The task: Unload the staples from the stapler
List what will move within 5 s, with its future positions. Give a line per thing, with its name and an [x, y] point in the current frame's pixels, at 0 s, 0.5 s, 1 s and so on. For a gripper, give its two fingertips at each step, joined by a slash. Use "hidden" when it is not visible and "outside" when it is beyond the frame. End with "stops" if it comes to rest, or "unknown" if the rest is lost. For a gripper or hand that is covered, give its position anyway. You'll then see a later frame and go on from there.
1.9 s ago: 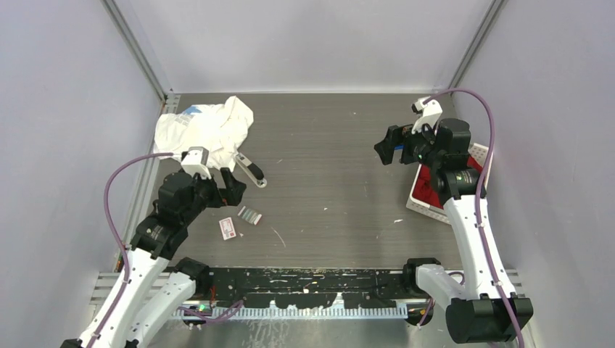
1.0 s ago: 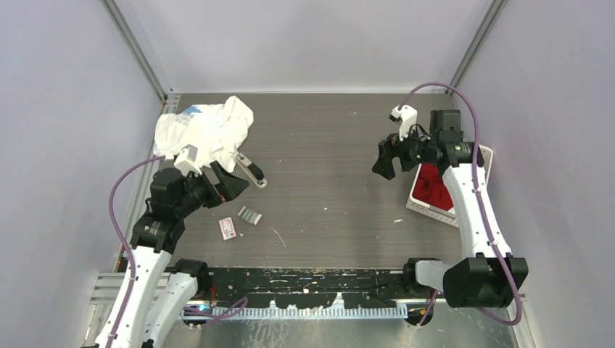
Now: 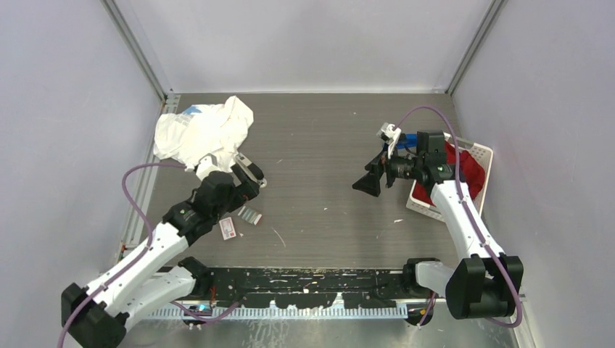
robot's left gripper: [233, 198]/[257, 184] [232, 184]/[259, 172] [245, 176]/[265, 164] [256, 173]/[271, 163] [254, 173]/[269, 165] [253, 175]/[269, 168] [257, 179]/[273, 173] [263, 181]/[278, 178] [263, 178]/[278, 177] [255, 181]/[271, 177] [249, 169]/[268, 159]
robot's right gripper: [354, 184]/[365, 167] [352, 186]/[365, 168] [354, 187]/[367, 169] [353, 189]/[366, 171] [353, 189]/[367, 170] [351, 190]/[365, 171] [342, 198]/[353, 176] [348, 194]/[360, 174] [342, 199]/[352, 179] stops

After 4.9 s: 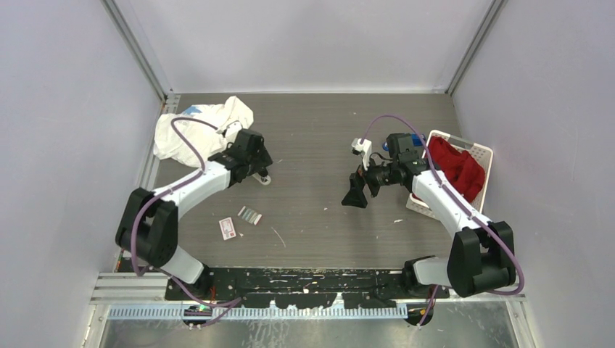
beige and black stapler: [252, 168] [251, 168] [250, 168] [274, 177] [303, 192] [319, 201] stops
robot's left gripper: [248, 169]/[267, 159] [252, 173]/[266, 166] [256, 172]/[264, 168] [266, 179]/[274, 179] [298, 196]/[305, 199] [311, 204]/[318, 208] [307, 203]/[320, 210] [285, 201]/[305, 212] [276, 202]/[296, 212] [275, 207]/[295, 215] [275, 210]/[295, 216]

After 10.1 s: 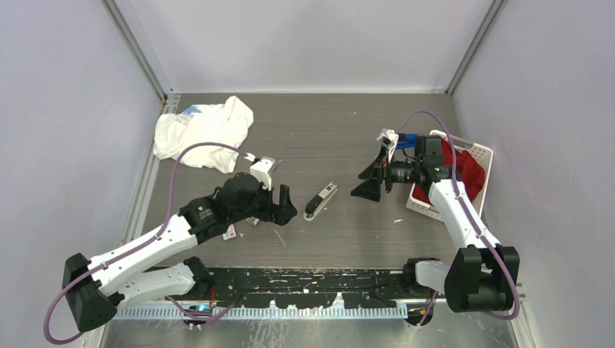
robot's left gripper: [274, 202]/[296, 210] [279, 201]/[301, 210] [280, 204]/[302, 213] [282, 206]/[304, 215] [284, 204]/[305, 213] [281, 204]/[303, 213] [277, 195]/[301, 203] [301, 192]/[315, 198] [310, 200]/[323, 208] [313, 204]/[319, 207] [306, 204]/[312, 208]

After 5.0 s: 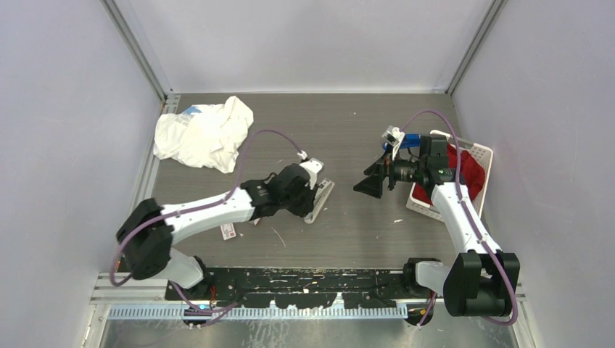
beige and black stapler: [318, 200] [323, 193] [323, 184] [314, 171] [318, 171] [322, 169] [323, 166] [324, 171] [324, 175] [325, 181] [325, 187]
robot's left gripper: [306, 203]/[312, 207] [307, 200]/[312, 203] [308, 191]/[314, 194] [303, 182]/[308, 184] [307, 183]/[312, 184] [311, 182]/[316, 185] [312, 178]/[316, 181] [317, 181]/[320, 184] [307, 181]/[310, 186] [302, 191]/[304, 197] [297, 194]/[300, 200]
robot's right gripper: [355, 186]/[364, 172] [353, 193]/[359, 177] [343, 201]/[347, 181] [339, 194]/[343, 176] [329, 191]/[331, 176] [327, 194]/[327, 180] [327, 193]/[326, 178] [327, 191]/[325, 180] [327, 191]/[328, 182] [343, 197]/[345, 188] [354, 194]/[356, 184]

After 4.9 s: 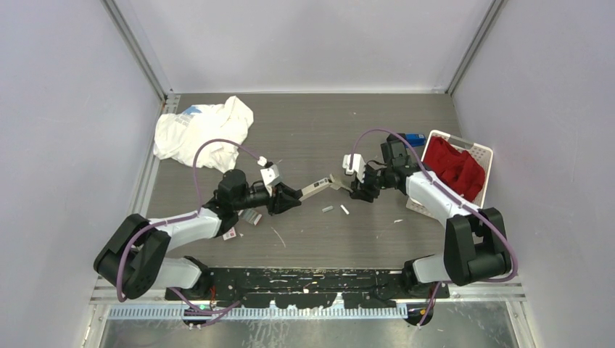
beige and black stapler: [325, 186] [329, 191] [332, 195] [316, 193] [295, 178] [280, 167] [265, 156] [259, 150] stops
robot's left gripper: [297, 194]/[300, 200] [303, 197]/[305, 203] [320, 202]/[323, 207] [304, 201]/[308, 206] [286, 187]/[292, 189] [275, 173]/[281, 173] [261, 158]/[268, 157] [254, 153]/[262, 152] [244, 160]/[266, 158] [251, 178]/[270, 179] [248, 192]/[267, 193]
robot's right gripper: [353, 195]/[355, 184] [355, 198]/[357, 188] [340, 207]/[340, 185] [346, 200]/[347, 174] [348, 197]/[352, 170] [348, 189]/[356, 164] [347, 185]/[357, 162] [347, 184]/[357, 162] [347, 182]/[358, 161] [356, 151]/[377, 143] [374, 123]/[397, 133]

